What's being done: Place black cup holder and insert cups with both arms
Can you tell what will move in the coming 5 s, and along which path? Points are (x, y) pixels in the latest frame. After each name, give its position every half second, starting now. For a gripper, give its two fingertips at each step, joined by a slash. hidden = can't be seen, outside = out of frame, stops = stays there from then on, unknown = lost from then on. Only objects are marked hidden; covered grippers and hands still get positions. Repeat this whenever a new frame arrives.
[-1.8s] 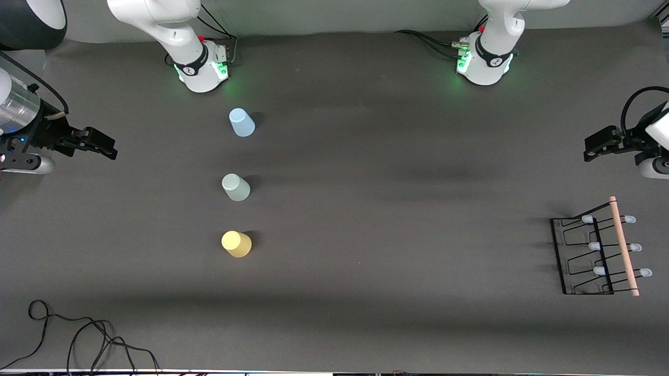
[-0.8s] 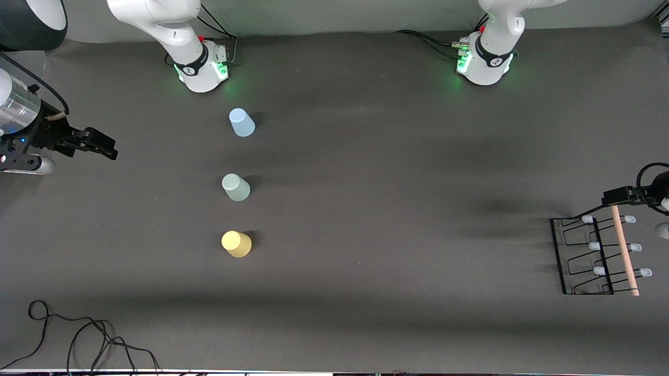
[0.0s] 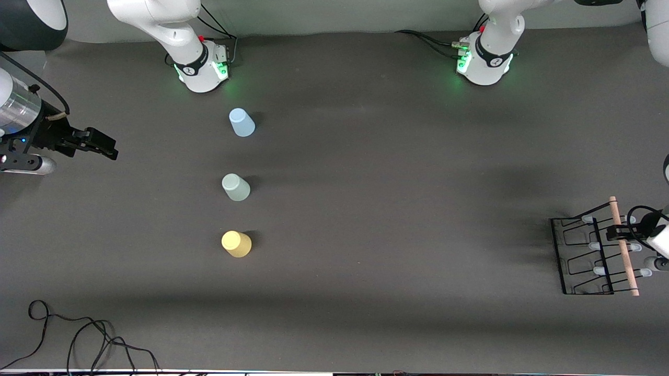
black wire cup holder with wooden handle: (600, 250) (600, 250) (585, 246) (532, 225) (454, 200) (407, 187) (380, 179) (359, 173) (353, 173) stops
robot's left gripper: (608, 236)/(628, 236) (613, 241)/(622, 242) (606, 240)/(612, 240) (553, 215)/(560, 216) (456, 187)/(462, 187) (392, 169)/(397, 169) (371, 167)/(376, 166) (357, 159)/(362, 159) (350, 160)/(355, 160) (341, 165)/(365, 163) (392, 176)/(428, 171)
robot's right gripper: (76, 153)/(115, 156) (76, 153)/(115, 156) (76, 153)/(115, 156) (76, 153)/(115, 156) (76, 153)/(115, 156) (76, 153)/(115, 156) (80, 153)/(118, 156) (86, 151)/(124, 153) (104, 150)/(140, 150) (139, 148)/(173, 150) (172, 160)/(203, 163)

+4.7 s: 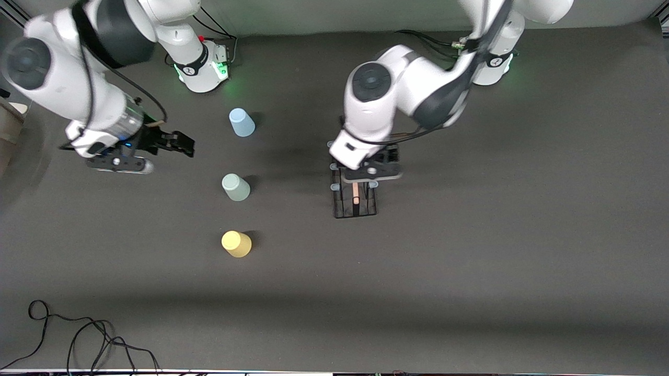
pale green cup: (236, 187) (236, 187) (237, 187) (238, 187) (238, 187) (238, 187) (238, 187) (232, 179) (264, 157) (305, 139) (324, 141)
robot's left gripper: (349, 169)/(382, 166) (422, 182)/(459, 179) (509, 180)/(550, 183) (544, 160)/(588, 166) (573, 153)/(618, 160) (582, 162)/(628, 169) (582, 164)/(628, 171) (581, 165)/(627, 172) (581, 166)/(626, 174) (578, 167)/(624, 174) (575, 166)/(619, 173)
robot's right gripper: (158, 152)/(191, 154) (181, 164)/(210, 167) (200, 178)/(227, 181) (226, 184)/(252, 186) (224, 184)/(249, 186) (220, 179)/(245, 182) (225, 180)/(245, 182) (220, 174)/(239, 176) (250, 147)/(270, 152) (297, 124)/(316, 131) (316, 127)/(335, 135)

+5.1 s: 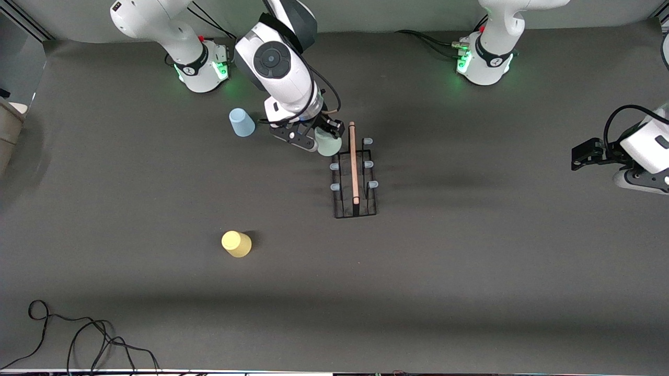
yellow cup: (236, 243) (236, 243) (236, 243) (236, 243) (236, 243) (236, 243) (236, 241) (236, 237) (240, 231) (281, 202) (316, 185)
robot's right gripper: (318, 128)/(336, 136) (321, 133)/(338, 140) (318, 136)/(343, 147) (293, 149)/(322, 159) (226, 196)/(257, 200) (206, 234)/(235, 236) (214, 240)/(242, 243) (218, 243)/(241, 246) (220, 230)/(239, 232) (250, 199)/(271, 202) (303, 181)/(324, 187)

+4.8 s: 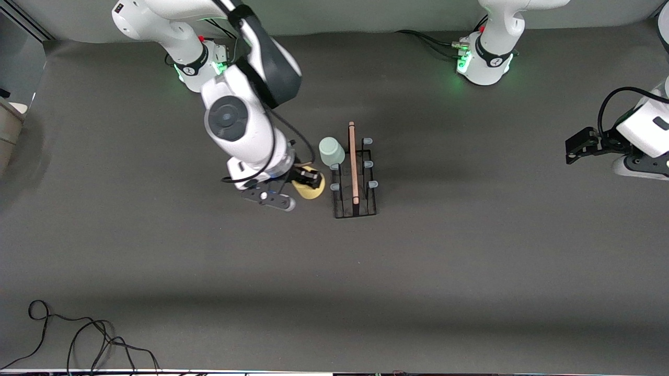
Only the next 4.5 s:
yellow cup: (308, 183) (329, 190) (334, 192) stops
robot's right gripper: (293, 180)/(314, 186) (316, 185)/(336, 191) (320, 188)/(340, 194) (305, 192)/(334, 201) (231, 178)/(265, 184) (128, 160)/(168, 161) (95, 160)/(136, 161) (92, 165)/(132, 166) (83, 165)/(122, 165) (77, 161)/(116, 160)

